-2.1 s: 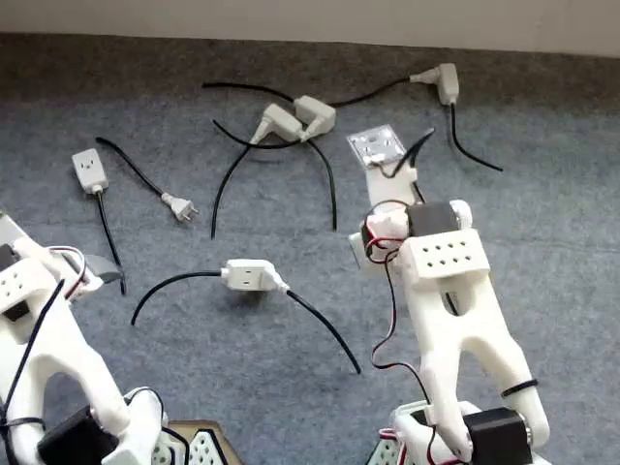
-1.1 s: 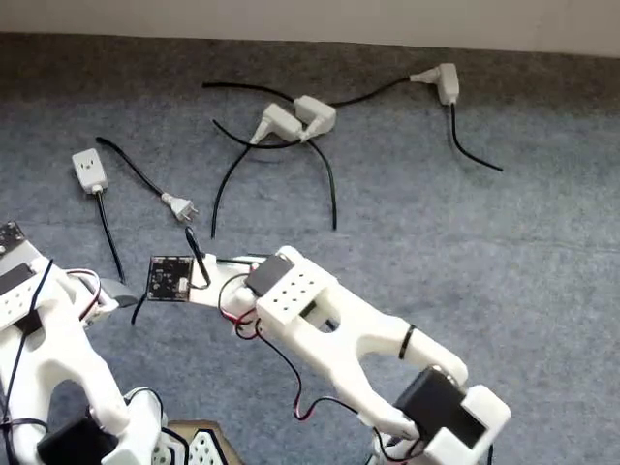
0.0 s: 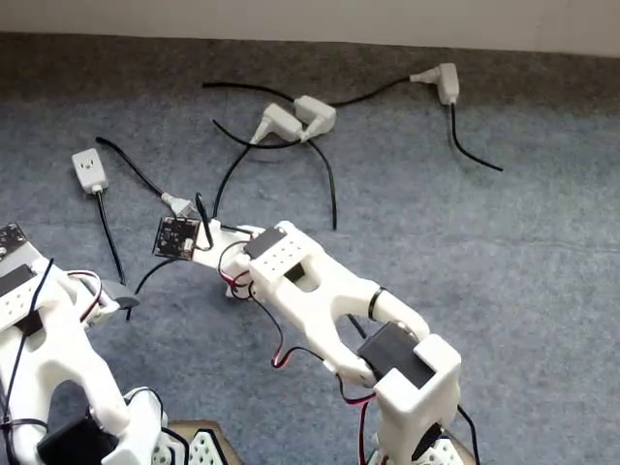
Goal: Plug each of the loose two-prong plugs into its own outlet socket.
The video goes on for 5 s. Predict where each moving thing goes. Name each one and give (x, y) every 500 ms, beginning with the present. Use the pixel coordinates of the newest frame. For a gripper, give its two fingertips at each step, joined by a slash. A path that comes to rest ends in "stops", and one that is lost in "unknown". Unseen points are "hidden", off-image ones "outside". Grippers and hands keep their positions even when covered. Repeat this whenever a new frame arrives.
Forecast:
left gripper: (139, 302)/(85, 318) (139, 301)/(85, 318) (139, 302)/(86, 318) (139, 304)/(86, 320) (139, 304)/(86, 320) (139, 304)/(86, 320) (139, 304)/(86, 320) (139, 304)/(86, 320) (134, 284)/(80, 301) (105, 185)/(48, 205) (91, 136)/(36, 154)
right gripper: (252, 280)/(265, 253) (294, 193)/(315, 170) (398, 116)/(424, 97) (420, 127)/(443, 110) (409, 153)/(431, 137) (405, 149)/(457, 108) (429, 86)/(499, 33) (468, 22)/(536, 4) (486, 34)/(498, 39) (482, 141)/(501, 144) (471, 223)/(492, 224)

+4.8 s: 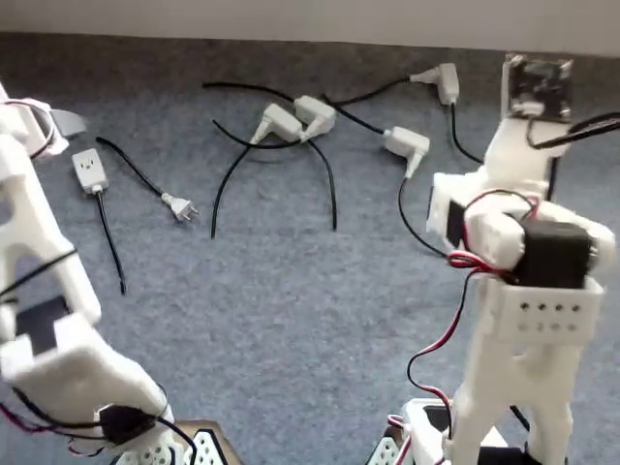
white empty outlet socket with black cord: (92, 178) (91, 178) (89, 178) hidden hidden hidden hidden (292, 287) (298, 286) (298, 289) (295, 295)
left gripper: (87, 126)/(29, 147) (97, 150)/(48, 165) (107, 174)/(66, 182) (128, 169)/(92, 173) (150, 156)/(119, 158) (194, 168)/(169, 165) (298, 267)/(279, 248) (304, 294)/(286, 273) (310, 294)/(291, 270) (312, 297)/(288, 270) (306, 301)/(289, 278)
right gripper: (480, 205)/(502, 207) (458, 249)/(478, 250) (437, 292)/(455, 293) (442, 306)/(459, 309) (453, 313)/(470, 318) (467, 321)/(483, 328) (487, 329)/(501, 340) stops

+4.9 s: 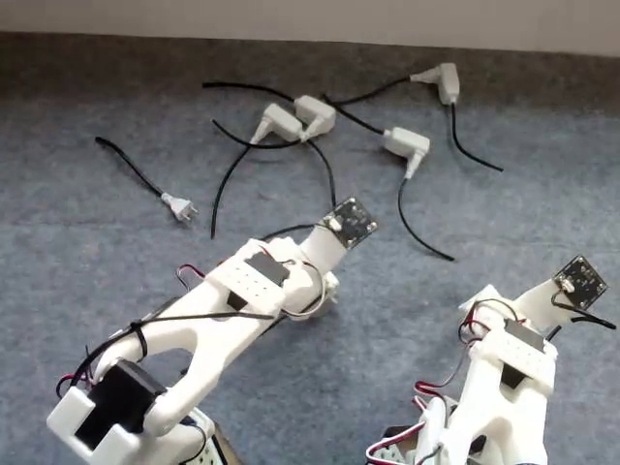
white empty outlet socket with black cord: (295, 295) hidden hidden hidden hidden (303, 303) stops
left gripper: (310, 305)/(293, 282) (289, 285)/(274, 262) (282, 278)/(269, 254) (295, 290)/(284, 265) (308, 302)/(298, 275) (316, 312)/(306, 278) (303, 255)/(283, 226) (214, 150)/(175, 149) (206, 175)/(170, 175) (199, 199)/(165, 201) (202, 205)/(169, 208)

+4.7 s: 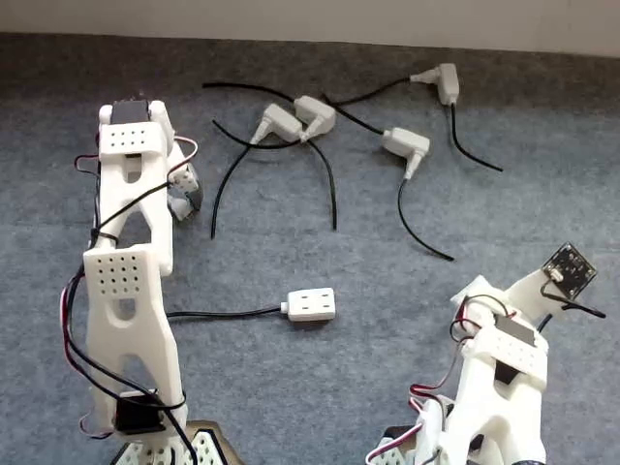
white two-prong plug with black cord: (172, 201) (183, 195) (193, 189) (200, 184) (200, 182) (204, 179) (216, 177) (228, 200) (230, 224) stops
white socket with inserted plug and black cords: (278, 126) (278, 126) (278, 126) (278, 126) (277, 127) (278, 126) (281, 124) (284, 140) (287, 163) stops
white socket with inserted plug and black cords: (312, 115) (312, 115) (312, 115) (312, 115) (312, 115) (312, 115) (312, 115) (312, 122) (311, 137) stops
left gripper: (196, 209)/(163, 211) (206, 203)/(174, 206) (217, 197)/(185, 200) (222, 193)/(192, 197) (219, 193)/(192, 197) (220, 193)/(196, 197) (228, 192)/(206, 196) (242, 219)/(218, 217) (243, 251)/(217, 239) (242, 245)/(215, 234) (242, 235)/(215, 229)

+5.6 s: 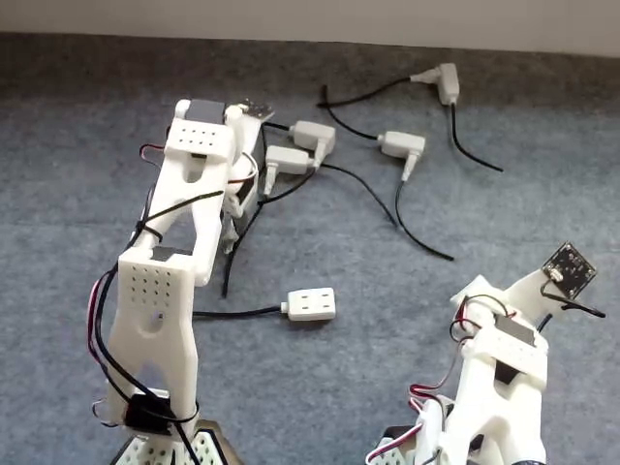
white two-prong plug with black cord: (230, 225) (230, 225) (226, 221) (230, 203) (251, 184) (278, 172) (292, 172) (274, 174) (267, 164) (288, 178) (299, 186)
left gripper: (239, 232)/(214, 225) (239, 232)/(215, 225) (234, 230)/(213, 224) (236, 213)/(218, 206) (256, 194)/(239, 186) (282, 182)/(265, 174) (299, 180)/(281, 177) (287, 171)/(273, 183) (280, 155)/(271, 173) (303, 170)/(295, 188) (314, 176)/(306, 195)
right gripper: (480, 320)/(495, 330) (480, 320)/(495, 330) (480, 320)/(495, 330) (480, 320)/(495, 330) (480, 320)/(495, 330) (480, 320)/(495, 330) (480, 319)/(494, 330) (476, 318)/(491, 328) (472, 315)/(486, 326) (469, 315)/(484, 325) (437, 294)/(454, 300)

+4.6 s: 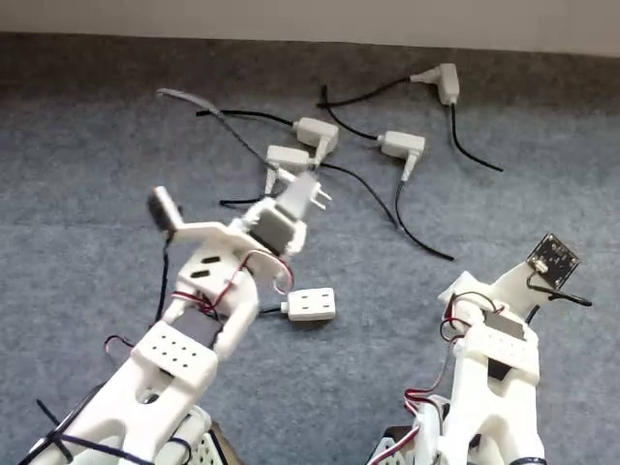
white two-prong plug with black cord: (294, 182) (300, 187) (307, 192) (308, 192) (299, 185) (301, 188) (305, 194) (308, 197) (309, 197) (305, 193) (280, 179)
left gripper: (309, 173)/(300, 192) (316, 177)/(307, 196) (322, 181)/(314, 199) (324, 180)/(317, 198) (317, 173)/(311, 190) (319, 175)/(314, 192) (324, 179)/(319, 196) (327, 182)/(322, 198) (329, 182)/(323, 199) (324, 176)/(319, 194) (300, 168)/(291, 184)
right gripper: (469, 315)/(483, 325) (429, 289)/(446, 293) (390, 263)/(409, 261) (369, 240)/(389, 235) (376, 222)/(396, 218) (380, 217)/(400, 213) (383, 216)/(404, 212) (386, 215)/(407, 212) (403, 212)/(424, 210) (477, 203)/(498, 205) (514, 272)/(531, 281)

